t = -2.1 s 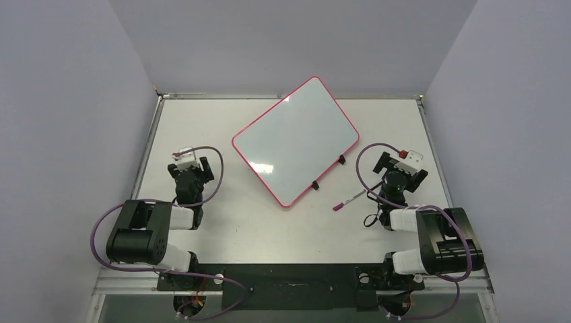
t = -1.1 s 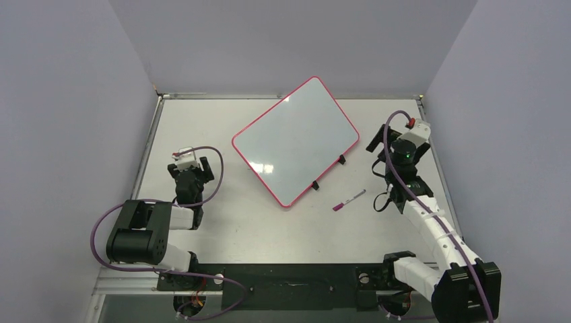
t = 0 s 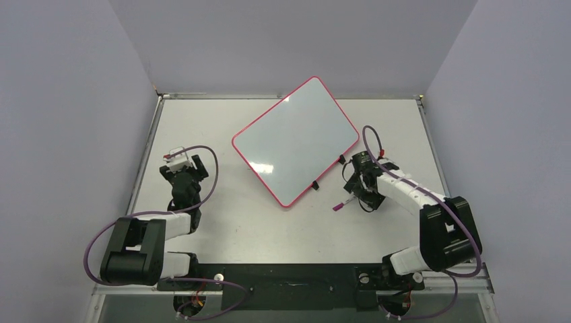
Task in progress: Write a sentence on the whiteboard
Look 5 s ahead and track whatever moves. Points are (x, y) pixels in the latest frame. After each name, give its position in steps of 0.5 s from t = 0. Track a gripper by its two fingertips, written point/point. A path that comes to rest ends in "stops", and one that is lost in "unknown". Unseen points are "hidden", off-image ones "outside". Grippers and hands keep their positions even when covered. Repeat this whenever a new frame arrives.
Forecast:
white marker pen: (352, 199) (354, 194) (356, 189) (358, 183) (341, 168) (325, 154) (317, 147) (315, 146) (317, 154) (319, 161) (318, 164)
magenta marker cap: (338, 207) (341, 203) (345, 199) (348, 194) (331, 182) (313, 170) (305, 164) (302, 161) (302, 166) (301, 170) (299, 171)
robot's left gripper: (176, 165)/(196, 159) (177, 166)/(196, 160) (175, 168)/(194, 161) (167, 150)/(187, 142) (221, 136)/(233, 139) (281, 157)/(286, 170) (303, 166)/(308, 179) (305, 160)/(306, 163) (306, 164)/(307, 167) (307, 170)/(308, 173) (306, 172)/(306, 175)
robot's right gripper: (352, 194)/(368, 205) (356, 192)/(361, 195) (361, 196)/(363, 197) (366, 170)/(367, 171) (343, 149)/(345, 150) (329, 134)/(330, 135) (320, 136)/(322, 138) (318, 137)/(320, 138) (314, 135)/(330, 143) (305, 157)/(314, 157) (301, 166)/(304, 166)

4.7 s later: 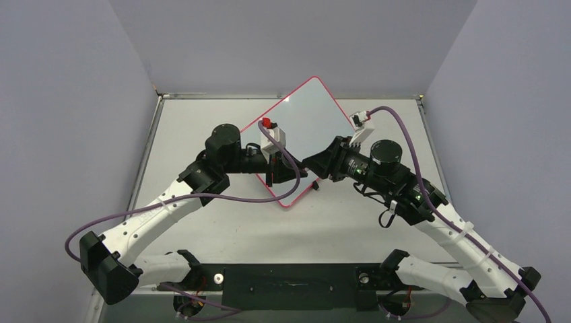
white marker pen: (319, 161) (318, 166) (318, 166) (318, 166) (318, 162) (317, 158) (317, 154) (318, 153) (320, 150) stops
magenta marker cap: (300, 170) (298, 171) (298, 172) (299, 172) (299, 169) (298, 166) (298, 163) (299, 162) (301, 159) stops
robot's left gripper: (307, 169)/(308, 172) (305, 171)/(305, 174) (304, 171)/(305, 175) (304, 171)/(305, 175) (305, 168)/(305, 172) (299, 149)/(302, 152) (268, 112)/(273, 111) (264, 123)/(271, 123) (290, 143)/(295, 152) (303, 152)/(306, 165) (311, 153)/(312, 157)
robot's right gripper: (303, 161)/(309, 160) (300, 168)/(304, 167) (302, 171)/(304, 170) (304, 168)/(308, 167) (304, 164)/(306, 164) (305, 151)/(307, 151) (306, 155)/(307, 154) (306, 153)/(308, 153) (311, 147)/(313, 147) stops

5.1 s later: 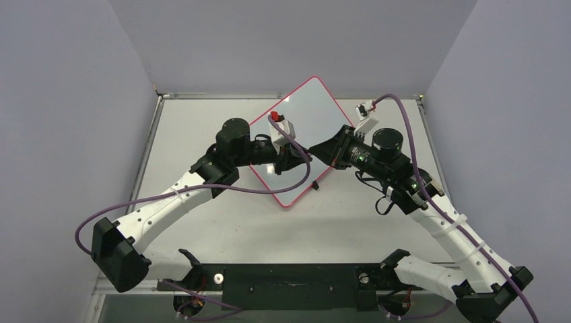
white marker pen: (322, 148) (336, 141) (344, 141) (348, 146) (353, 150) (354, 152) (355, 155) (353, 159) stops
magenta marker cap: (304, 156) (302, 164) hidden hidden hidden (234, 184) stops
robot's left gripper: (311, 153)/(312, 157) (308, 161)/(309, 165) (273, 154)/(276, 156) (209, 177)/(212, 175) (204, 188)/(208, 186) (198, 190)/(209, 183) (196, 151)/(209, 144) (235, 108)/(245, 107) (255, 112)/(260, 112) (262, 119)/(266, 119) (265, 121)/(269, 121)
robot's right gripper: (310, 150)/(311, 150) (327, 142)/(328, 142) (345, 137)/(347, 138) (346, 148)/(348, 148) (347, 150)/(349, 151) (348, 151)/(350, 152) (349, 155)/(351, 156) (347, 157)/(349, 157) stops

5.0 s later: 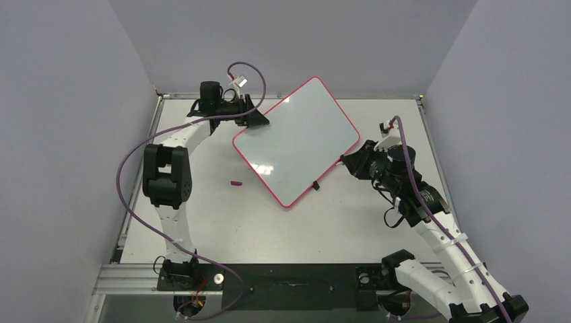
white marker pen: (351, 160) (329, 153) (307, 147) (285, 139) (272, 136) (270, 136) (271, 137) (272, 139) stops
robot's left gripper: (264, 121)/(269, 121) (273, 120)/(274, 120) (278, 118)/(279, 118) stops
robot's right gripper: (344, 158)/(346, 158) (341, 159)/(343, 159) (310, 154)/(312, 154) (273, 135)/(275, 134) (258, 130)/(260, 130) (261, 133)/(263, 132) (260, 132)/(263, 132) (262, 136)/(265, 135) (267, 149)/(269, 148) (268, 154)/(270, 154) (263, 136)/(266, 135)

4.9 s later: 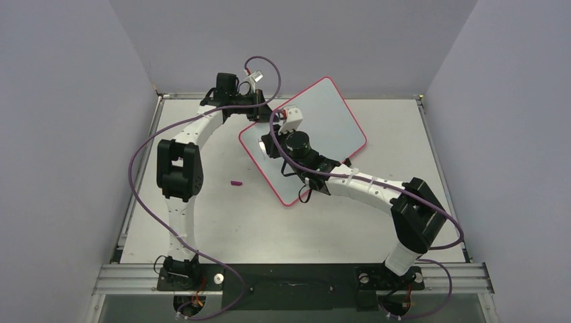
white marker pen: (273, 144) (272, 140) (271, 138) (271, 139) (272, 143) (273, 147) (274, 150) (275, 152) (277, 155) (280, 155) (286, 153)
robot's right gripper: (263, 137)/(266, 136) (264, 136)/(266, 136) (263, 134)/(265, 134) (263, 133)/(265, 133) (267, 132)/(270, 131) (267, 143)/(269, 143) (266, 145)/(268, 145) (277, 146)/(279, 146) (273, 152)/(275, 151) (268, 156)/(270, 156) (278, 149)/(280, 148)

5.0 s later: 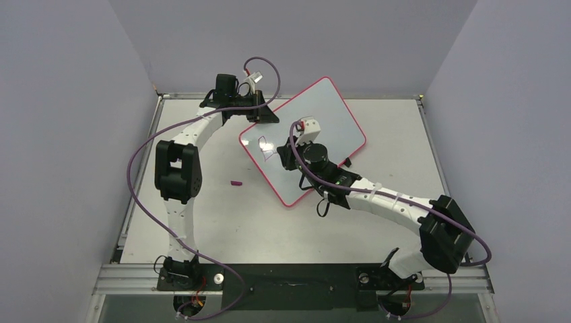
white marker pen: (286, 153) (310, 143) (310, 143) (309, 143) (308, 139) (302, 141) (291, 138) stops
robot's right gripper: (279, 148)/(281, 147) (302, 138)/(305, 138) (302, 141)/(305, 140) (300, 139)/(302, 138) (300, 135)/(302, 134) (294, 137)/(296, 136) (283, 134)/(285, 133) (281, 135)/(283, 134) (285, 143)/(287, 142) (286, 146)/(288, 145) (284, 137)/(286, 136)

